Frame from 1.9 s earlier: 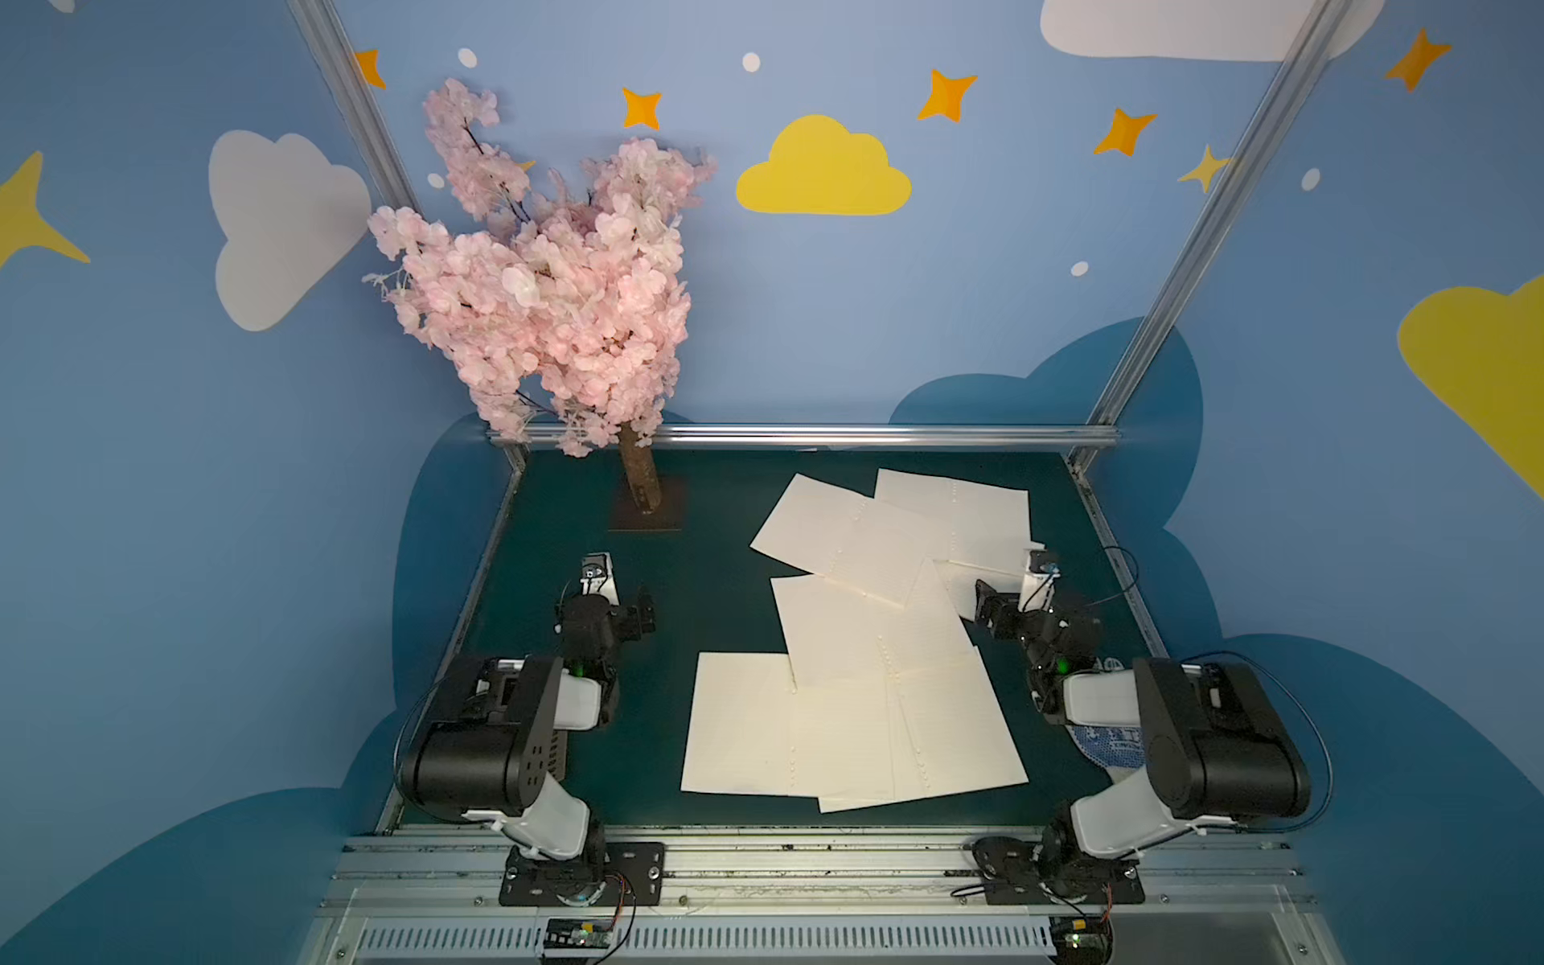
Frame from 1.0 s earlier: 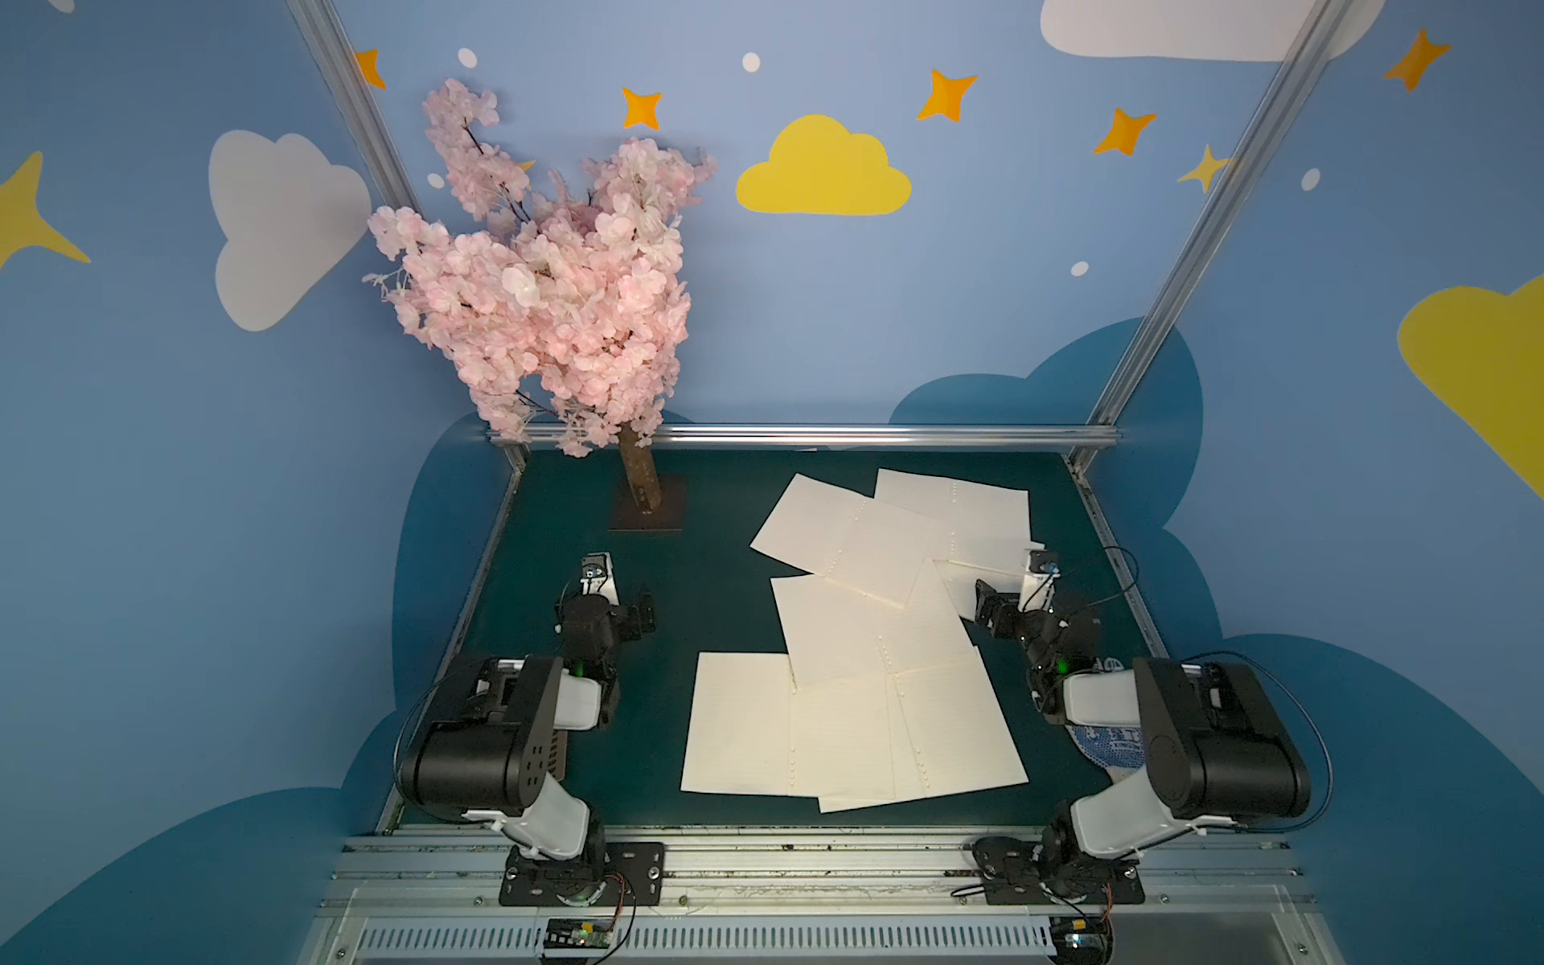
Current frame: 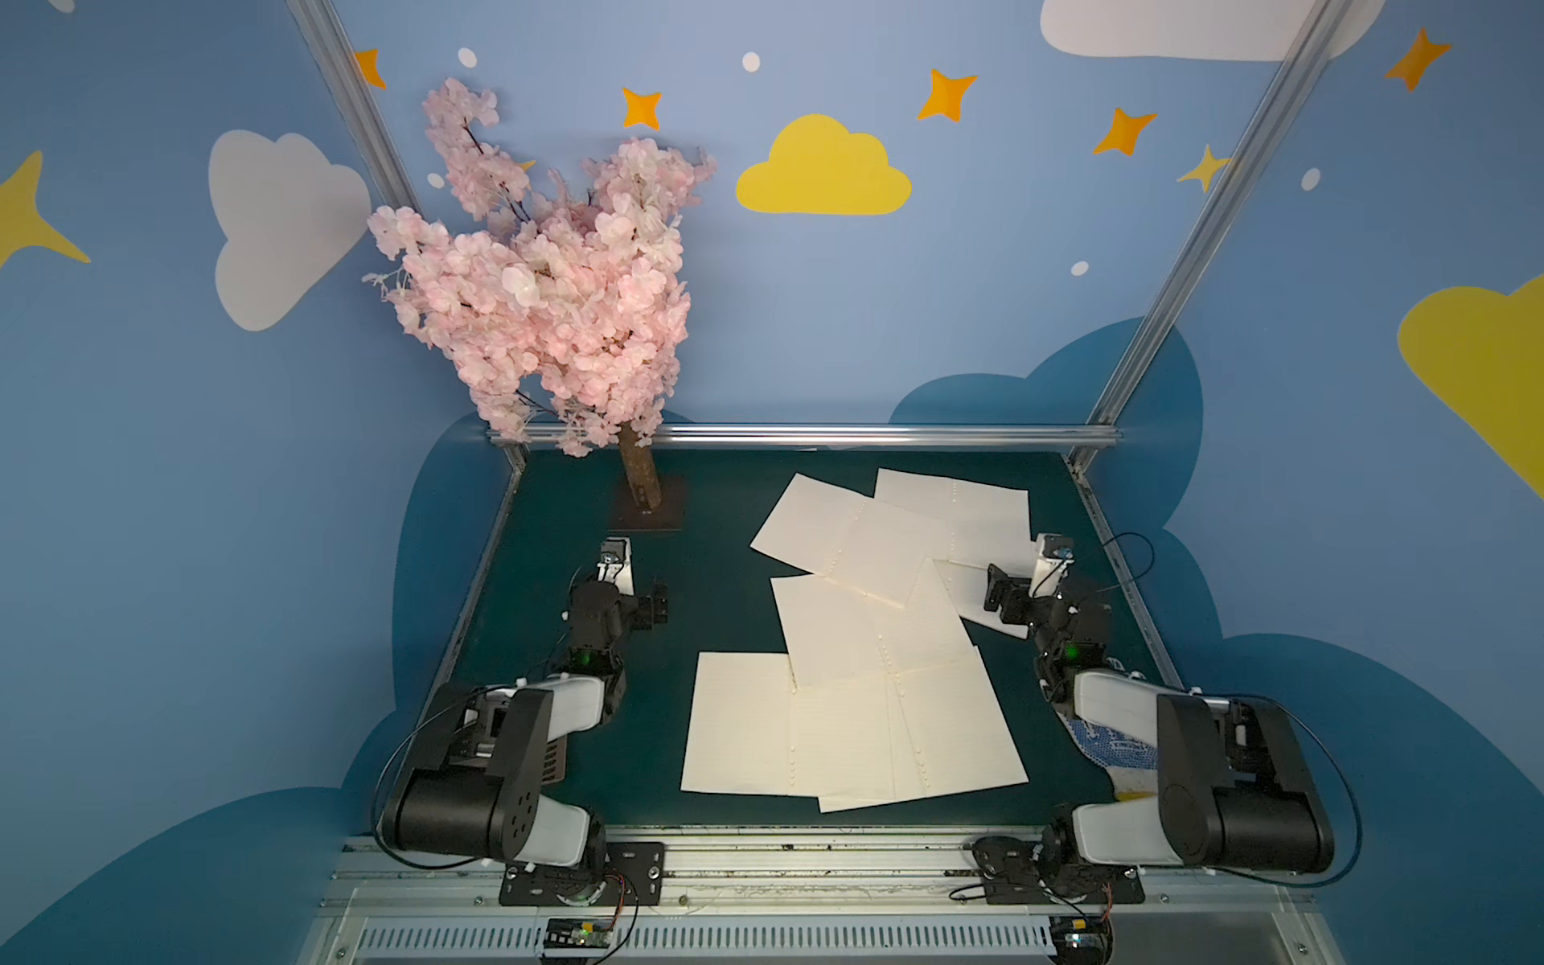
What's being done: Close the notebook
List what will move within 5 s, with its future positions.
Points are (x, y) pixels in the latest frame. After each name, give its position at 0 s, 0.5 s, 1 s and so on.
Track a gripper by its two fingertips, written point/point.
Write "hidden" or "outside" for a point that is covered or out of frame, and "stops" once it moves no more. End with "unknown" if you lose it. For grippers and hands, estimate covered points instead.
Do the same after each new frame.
robot's left gripper: (605, 573)/(662, 574) (634, 510)/(698, 512) (688, 510)/(747, 519) (732, 509)/(784, 516) (739, 520)/(784, 520) (746, 531)/(783, 527) (748, 534)/(782, 529) (748, 537)/(780, 531) (751, 538)/(782, 531) (756, 539)/(780, 530) (762, 546)/(778, 539)
robot's right gripper: (993, 568)/(1048, 571) (1038, 531)/(1098, 551) (1040, 526)/(1101, 547) (977, 536)/(1024, 557) (929, 548)/(966, 572) (909, 561)/(931, 578) (900, 561)/(919, 575) stops

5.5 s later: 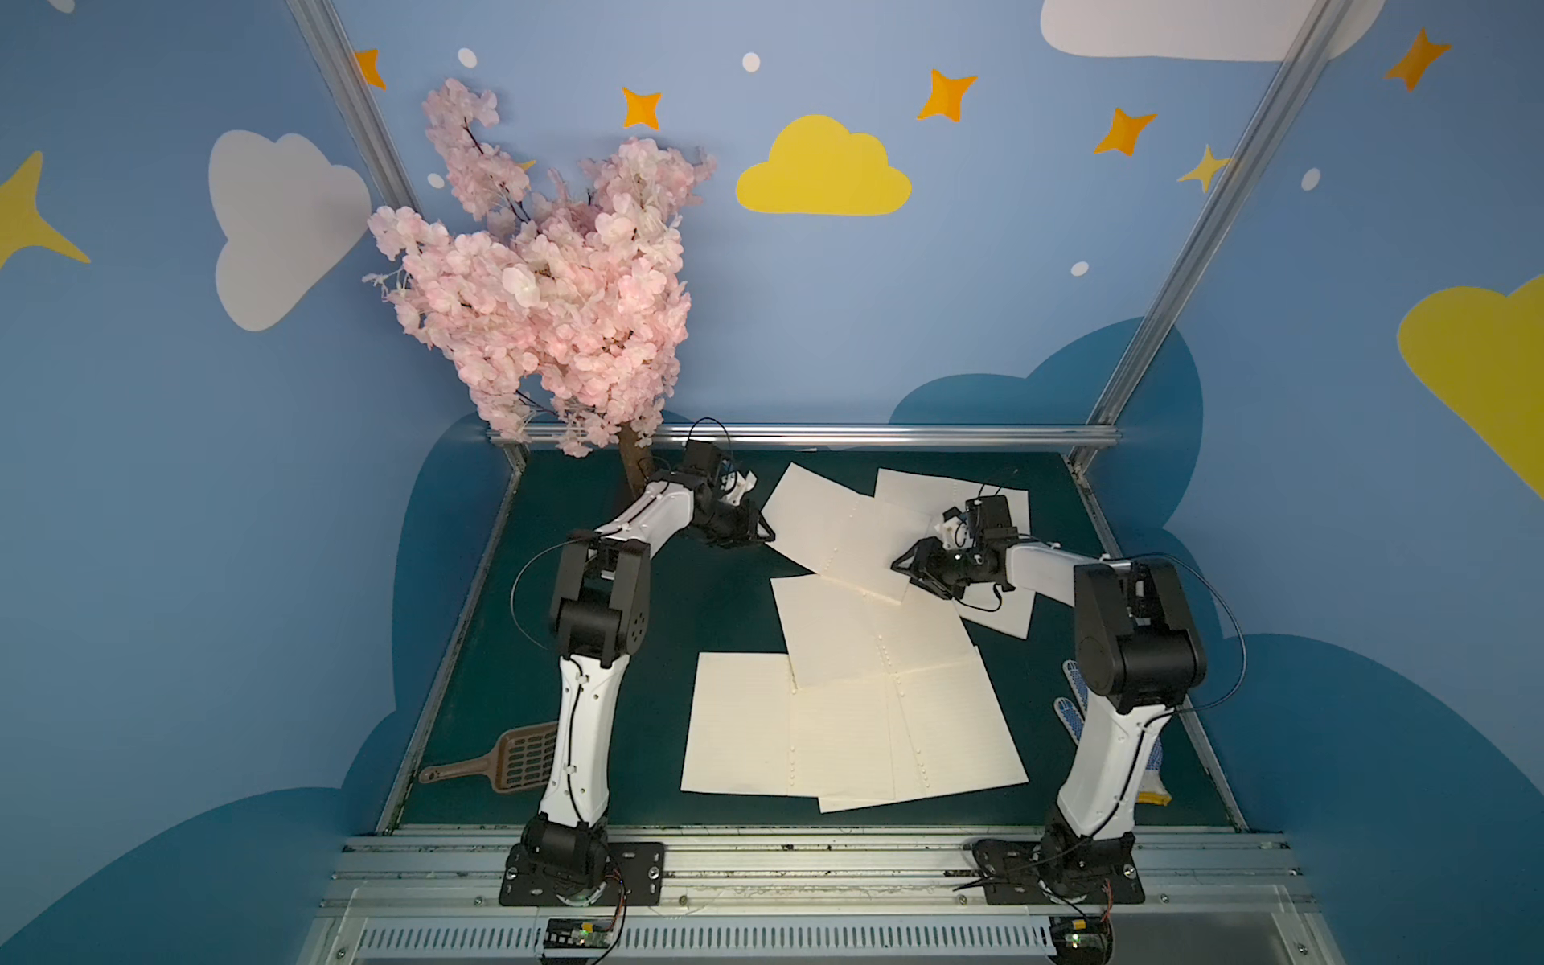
yellow notebook: (847, 533) (847, 531) (847, 531) (846, 543) (843, 557) (848, 568) (852, 570) stops
robot's left gripper: (763, 540)/(775, 535) (768, 525)/(772, 524) (771, 532)/(771, 532) (773, 542)/(773, 542) (781, 559)/(784, 558) (799, 562)/(817, 562) (826, 568)/(842, 568) (841, 577)/(857, 576) (815, 573)/(837, 573) (802, 586)/(825, 585) (801, 587)/(824, 586)

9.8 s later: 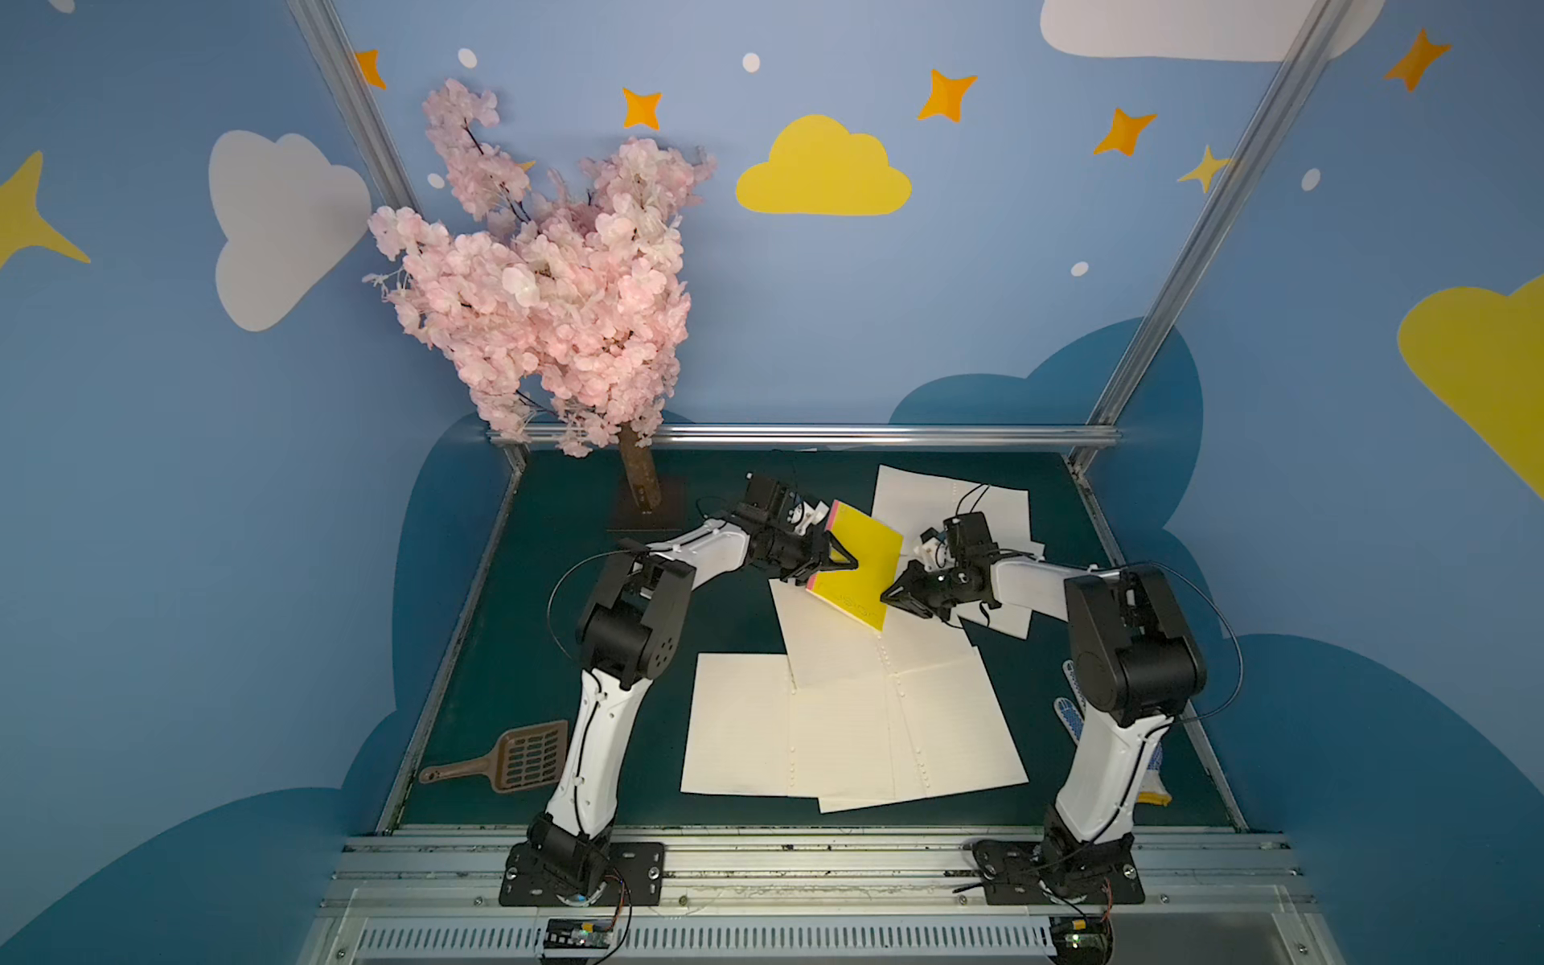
yellow notebook: (854, 565) (854, 565) (854, 565) (852, 561) (832, 541) (803, 519) (781, 514) (764, 517) (754, 520) stops
robot's left gripper: (840, 575)/(856, 563) (836, 572)/(851, 564) (828, 573)/(835, 570) (829, 572)/(830, 572) (819, 554)/(820, 554) (786, 523)/(787, 522) (759, 522)/(760, 521) (742, 527)/(743, 527) (722, 535)/(731, 532) (707, 539)/(723, 535) (702, 534)/(720, 529)

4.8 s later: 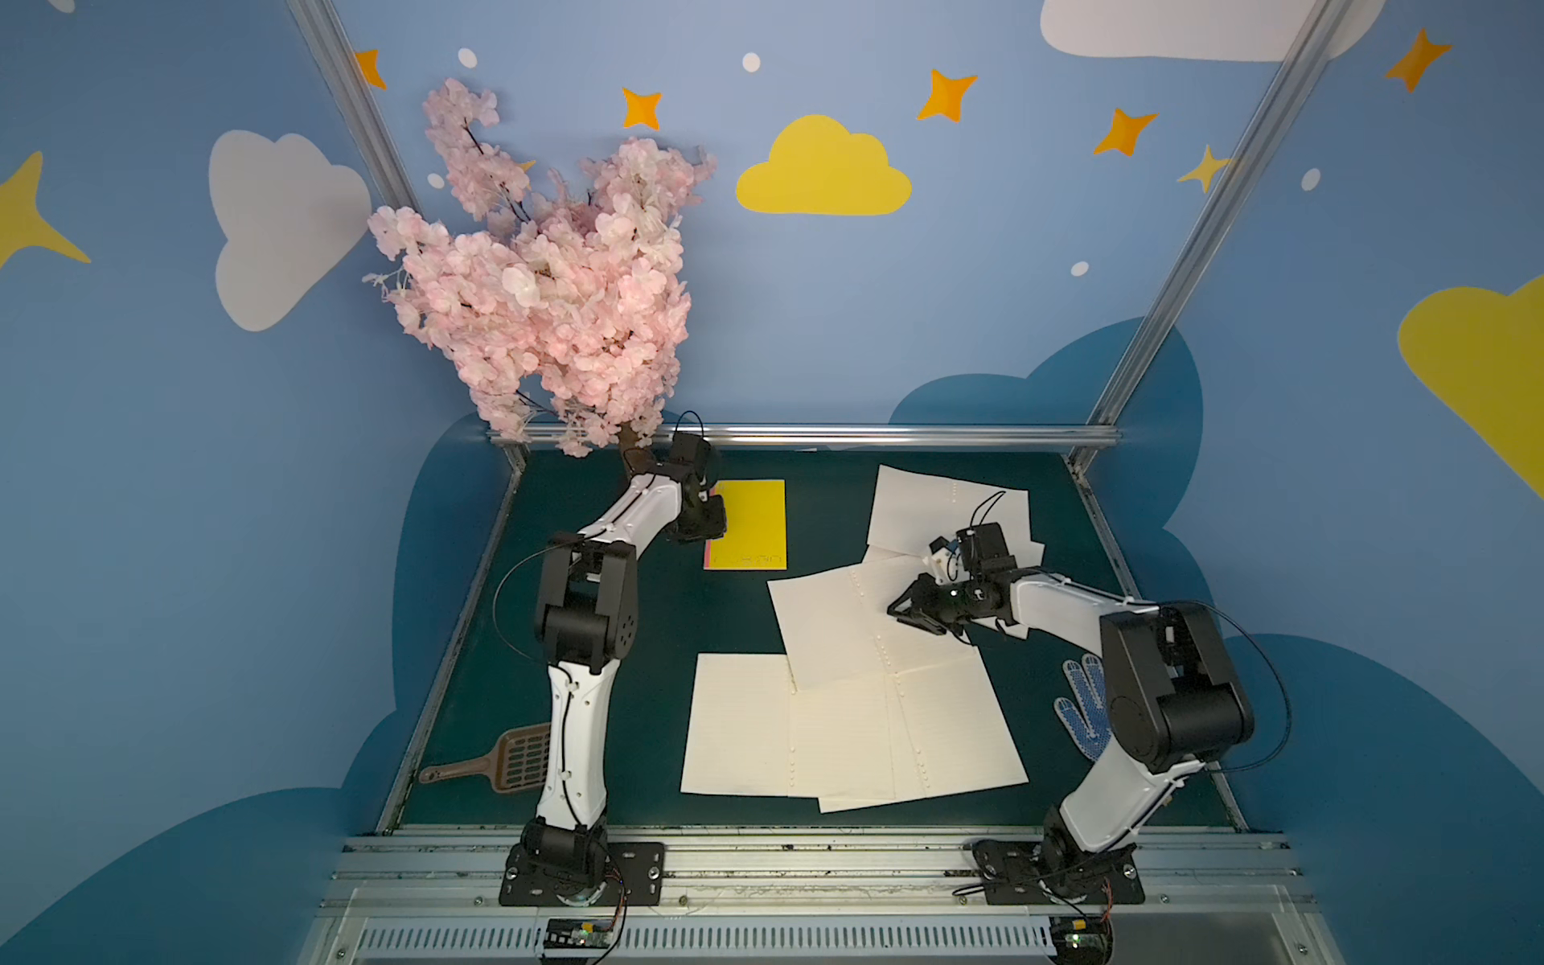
robot's left gripper: (703, 536)/(720, 531) (711, 548)/(729, 542) (739, 594)/(757, 585) (755, 613)/(774, 603) (769, 612)/(787, 601) (775, 618)/(793, 607) (782, 620)/(799, 610) (790, 621)/(796, 617) (788, 626)/(790, 624) (776, 624)/(776, 623) (765, 604)/(770, 601)
robot's right gripper: (889, 610)/(899, 615) (894, 606)/(904, 612) (917, 602)/(930, 611) (931, 603)/(951, 615) stops

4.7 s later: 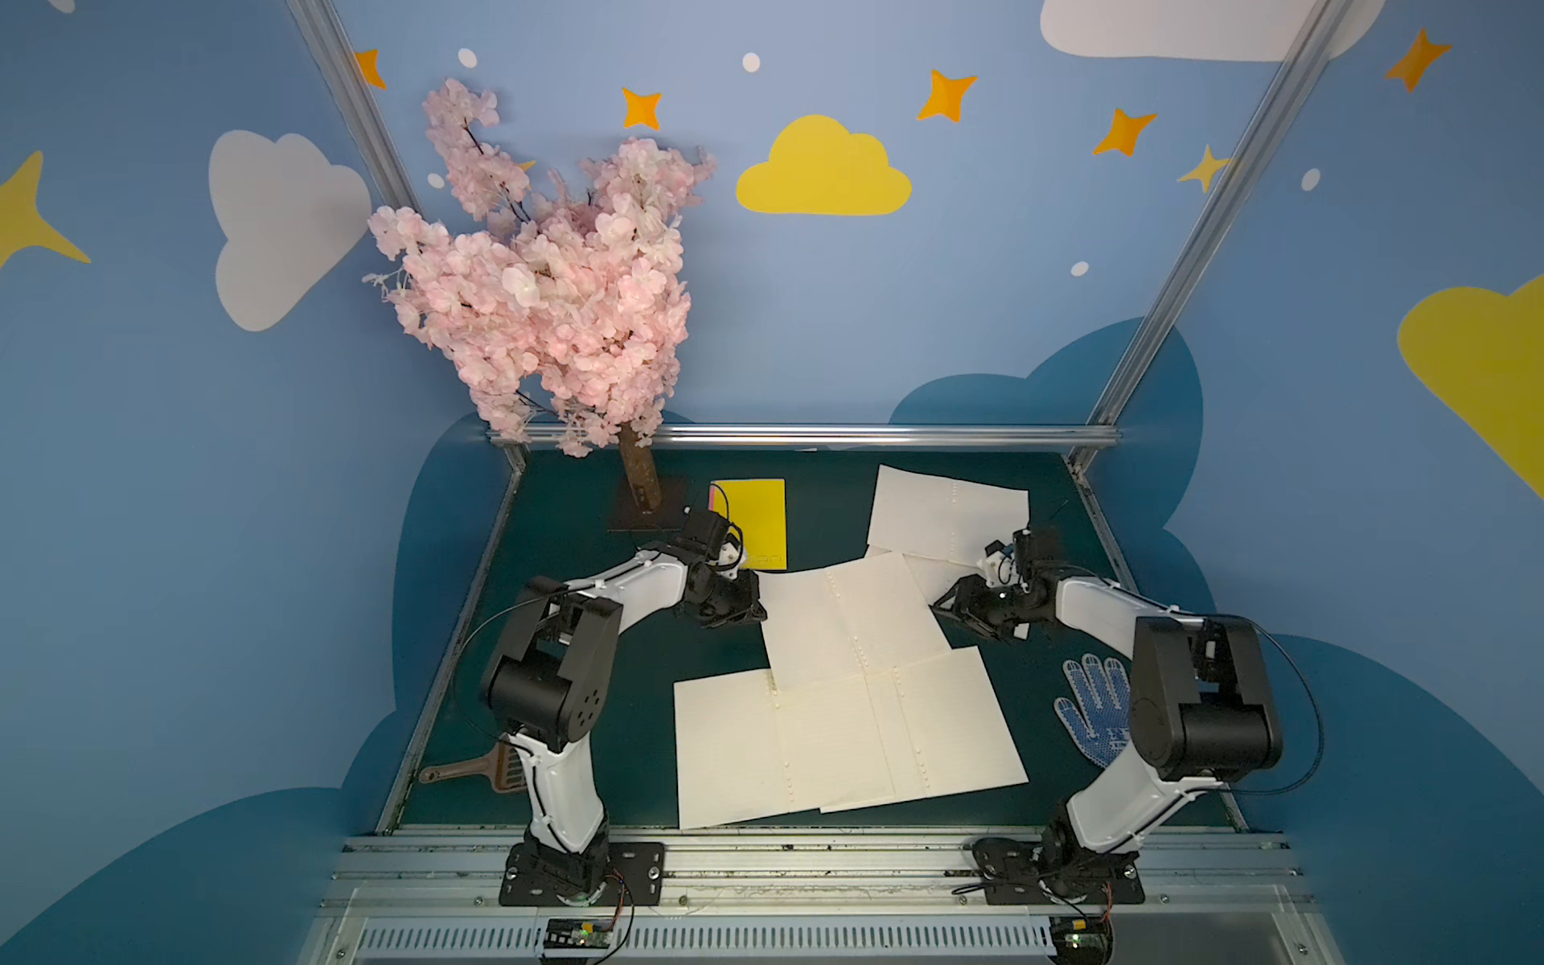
green notebook: (847, 620) (850, 617) (853, 614) (863, 610) (876, 604) stops
robot's left gripper: (767, 617)/(768, 616) (766, 600)/(774, 597) (773, 599)/(783, 594) (793, 589)/(806, 584) (819, 574)/(834, 569) (849, 570)/(860, 563) (854, 564)/(865, 557) (835, 588)/(849, 580) (824, 604)/(841, 596) (819, 615)/(837, 606) (821, 617)/(839, 608)

